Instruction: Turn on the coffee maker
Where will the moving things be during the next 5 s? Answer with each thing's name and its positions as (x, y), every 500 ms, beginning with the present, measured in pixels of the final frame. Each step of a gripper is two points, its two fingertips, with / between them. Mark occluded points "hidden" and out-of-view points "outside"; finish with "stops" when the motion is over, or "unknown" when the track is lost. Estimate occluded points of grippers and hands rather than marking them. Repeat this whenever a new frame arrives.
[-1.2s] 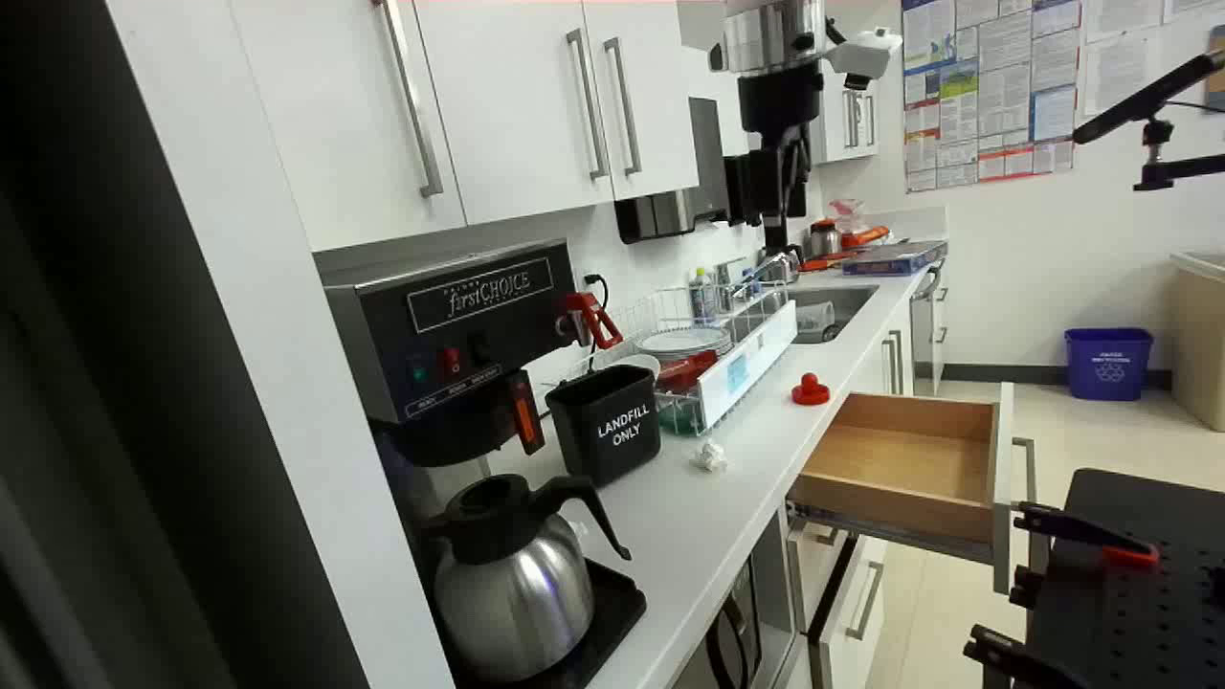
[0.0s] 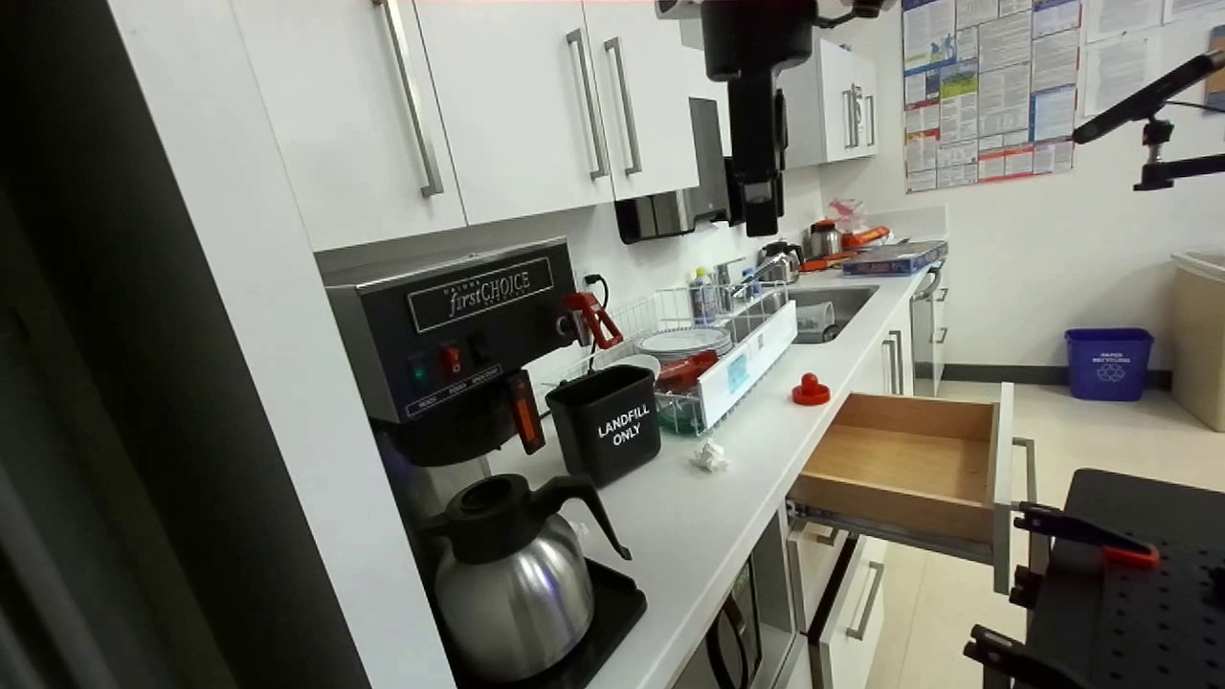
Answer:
gripper: (766, 218)/(760, 234) (750, 212)/(747, 224) (739, 217)/(737, 237) (642, 262)/(625, 277) (549, 341)/(548, 342) (532, 344)/(532, 344) (525, 350)/(524, 350) (488, 361)/(487, 361) (478, 357)/(477, 357) (469, 353)/(469, 353) (462, 350)/(461, 350)

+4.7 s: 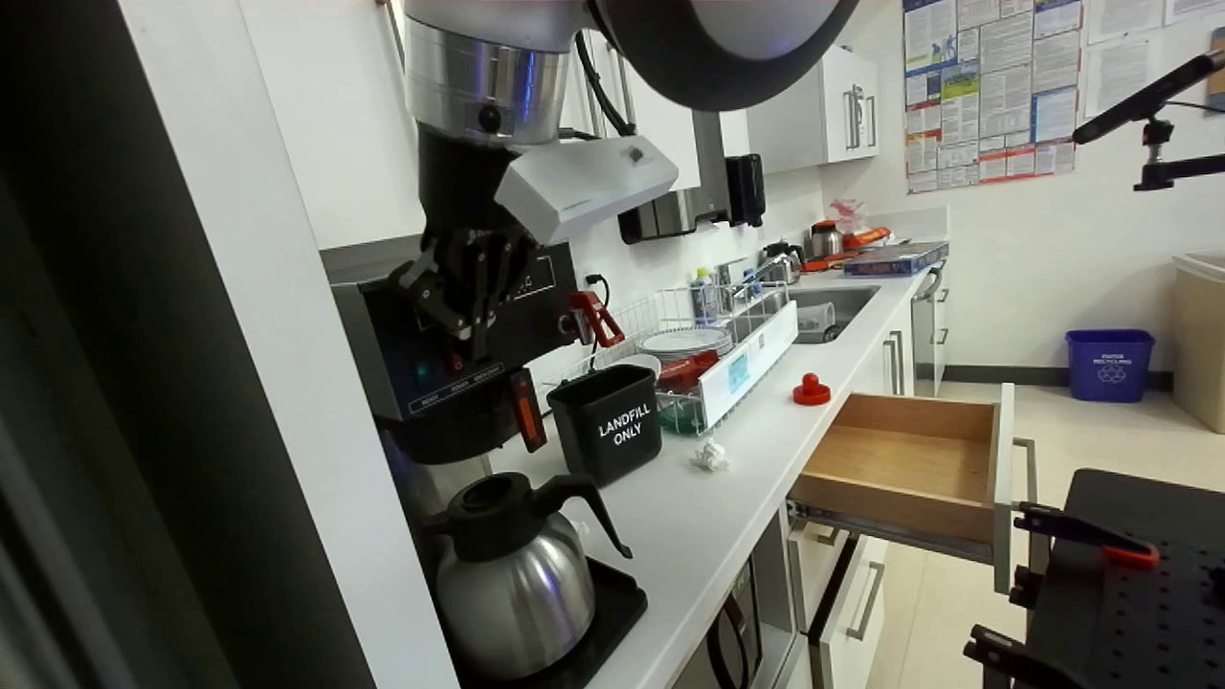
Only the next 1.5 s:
gripper: (469, 353)/(468, 353) (461, 351)/(460, 351) (454, 336)/(453, 336) (524, 245)/(523, 246)

